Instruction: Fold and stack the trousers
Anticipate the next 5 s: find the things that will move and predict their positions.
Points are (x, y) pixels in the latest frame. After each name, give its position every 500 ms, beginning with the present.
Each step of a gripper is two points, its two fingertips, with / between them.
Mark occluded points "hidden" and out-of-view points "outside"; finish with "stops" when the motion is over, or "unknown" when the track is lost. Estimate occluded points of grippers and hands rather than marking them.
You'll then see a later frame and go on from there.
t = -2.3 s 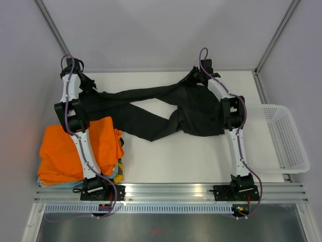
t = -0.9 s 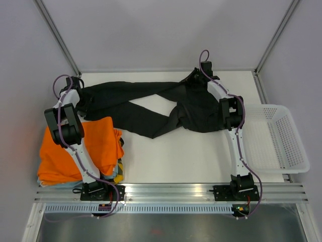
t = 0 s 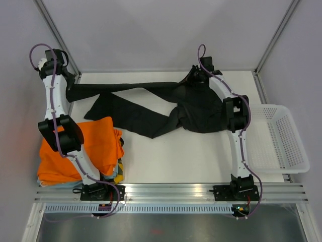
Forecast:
black trousers: (160, 107) (157, 107) (156, 106) (159, 105) (161, 104) (161, 104) (162, 100) (155, 103) (159, 105) (164, 103) (164, 101)
robot's left gripper: (71, 86)/(71, 86) (63, 78)/(63, 78) (81, 87)/(81, 87) (82, 67)/(82, 67) (89, 63)/(89, 63) (88, 66)/(88, 66) (75, 60)/(75, 60) (60, 61)/(60, 61) (81, 75)/(81, 75) (89, 70)/(89, 70) (84, 81)/(83, 70)
robot's right gripper: (181, 83)/(181, 83) (183, 85)/(183, 85) (181, 83)/(185, 86) (195, 79)/(205, 83) (215, 94)/(226, 99) (219, 98)/(219, 98) (229, 95)/(229, 95) (215, 97)/(215, 97) (221, 94)/(221, 94) (222, 89)/(222, 89) (223, 87)/(223, 87)

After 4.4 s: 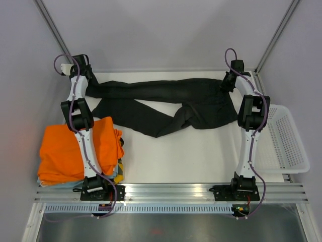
black trousers: (165, 103) (164, 101) (164, 100) (163, 99) stops
robot's left gripper: (89, 71)/(89, 71) (85, 81)/(83, 70) (86, 63)/(94, 50) (99, 99)/(112, 91) (105, 114)/(117, 107) (108, 111)/(108, 111) (86, 98)/(86, 98) (73, 96)/(73, 96) (75, 115)/(75, 115) (72, 102)/(72, 102) (78, 97)/(78, 97)
robot's right gripper: (221, 90)/(221, 90) (223, 87)/(223, 87) (224, 87)/(224, 87) (226, 83)/(232, 87) (209, 67)/(220, 71) (209, 84)/(220, 88) (205, 89)/(216, 93) (201, 98)/(212, 101) (196, 108)/(206, 111) (200, 110)/(211, 113) (200, 109)/(211, 111)

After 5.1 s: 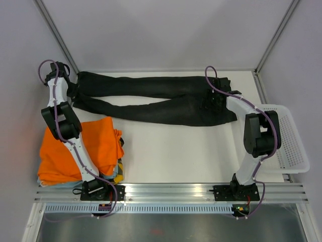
robot's left gripper: (79, 96)/(79, 96) (75, 94)/(78, 84) (77, 109)/(84, 98) (82, 106)/(86, 97) (80, 93)/(85, 81) (87, 95)/(93, 84) (74, 100)/(82, 86) (85, 119)/(92, 107) (85, 123)/(92, 110) (90, 126)/(96, 115) (91, 113)/(94, 105)
robot's right gripper: (200, 108)/(211, 111) (199, 107)/(210, 110) (197, 102)/(207, 106) (196, 103)/(207, 107) (196, 103)/(206, 107) (197, 101)/(208, 105) (216, 101)/(227, 108) (215, 120)/(224, 127) (214, 114)/(221, 120) (220, 119)/(220, 119) (220, 115)/(220, 115)

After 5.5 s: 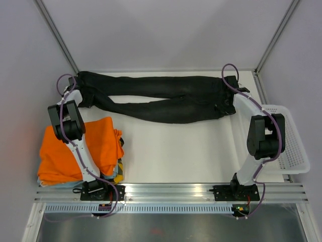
black trousers: (159, 96) (156, 97) (157, 103) (158, 107) (158, 106) stops
robot's left gripper: (93, 104)/(93, 104) (76, 100)/(76, 100) (79, 125)/(81, 122) (70, 105)/(79, 93) (92, 122)/(92, 122) (94, 113)/(94, 113) (93, 107)/(93, 107) (80, 100)/(83, 96) (89, 102)/(90, 100) (88, 114)/(88, 114) (88, 109)/(88, 109)
robot's right gripper: (219, 110)/(219, 110) (220, 106)/(220, 106) (218, 120)/(221, 122) (205, 97)/(217, 103) (202, 101)/(214, 107) (199, 97)/(209, 103) (199, 99)/(209, 104) (199, 99)/(209, 104) stops

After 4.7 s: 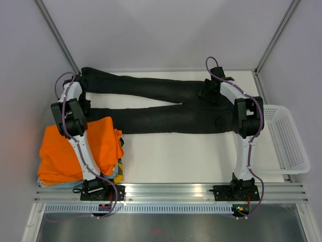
robot's left gripper: (87, 117)/(87, 116) (90, 103)/(90, 102) (84, 89)/(89, 79) (85, 90)/(88, 82) (88, 93)/(88, 92) (84, 102)/(85, 101) (73, 83)/(76, 73) (81, 126)/(84, 115) (88, 133)/(91, 122) (90, 126)/(90, 126) (81, 104)/(81, 104)
robot's right gripper: (200, 99)/(211, 104) (201, 95)/(212, 100) (200, 85)/(212, 90) (206, 85)/(218, 91) (207, 85)/(219, 92) (211, 90)/(222, 96) (210, 80)/(222, 86) (211, 89)/(223, 95) (212, 97)/(225, 103) (213, 103)/(226, 110) (209, 116)/(221, 124)

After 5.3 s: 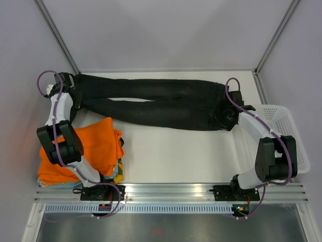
black trousers: (155, 102) (154, 103) (153, 102) (150, 97) (151, 98) (152, 102) (155, 102) (156, 102) (155, 101) stops
robot's left gripper: (81, 103)/(81, 103) (81, 106)/(81, 106) (80, 111)/(80, 111) (70, 106)/(70, 106) (63, 106)/(63, 106) (64, 98)/(64, 98) (76, 80)/(76, 80) (83, 80)/(83, 80) (83, 81)/(83, 81) (76, 76)/(76, 76) (81, 84)/(81, 84)
robot's right gripper: (209, 118)/(219, 127) (206, 126)/(216, 134) (212, 126)/(212, 126) (217, 110)/(217, 110) (222, 115)/(222, 115) (221, 111)/(221, 111) (217, 101)/(217, 101) (214, 102)/(214, 102) (213, 101)/(213, 101) stops

